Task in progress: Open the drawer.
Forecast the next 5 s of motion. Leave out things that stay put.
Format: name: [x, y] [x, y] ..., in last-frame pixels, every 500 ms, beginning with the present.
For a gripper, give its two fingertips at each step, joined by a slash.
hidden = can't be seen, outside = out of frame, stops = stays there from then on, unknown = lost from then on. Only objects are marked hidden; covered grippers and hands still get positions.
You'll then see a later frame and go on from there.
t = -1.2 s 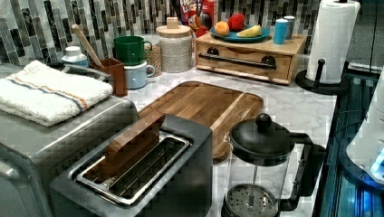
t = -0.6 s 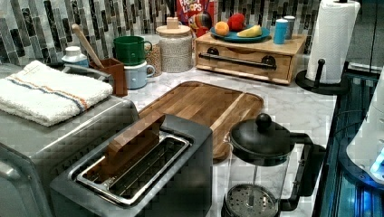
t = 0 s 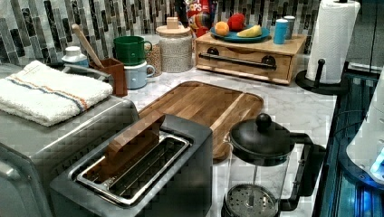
wooden drawer with black handle: [244, 61] [244, 61] [244, 61] [244, 61] [244, 61] [244, 61] [244, 61] [243, 62] [239, 65] [233, 70] [230, 73]
black robot gripper: [185, 26]/[212, 18] [202, 35]/[220, 26] [218, 37]/[233, 28] [221, 44]/[235, 34] [221, 58]/[233, 47] [225, 74]/[235, 63] [226, 75]/[238, 65] [219, 76]/[232, 66] [207, 81]/[221, 73] [196, 90]/[212, 82] [191, 95]/[207, 85]

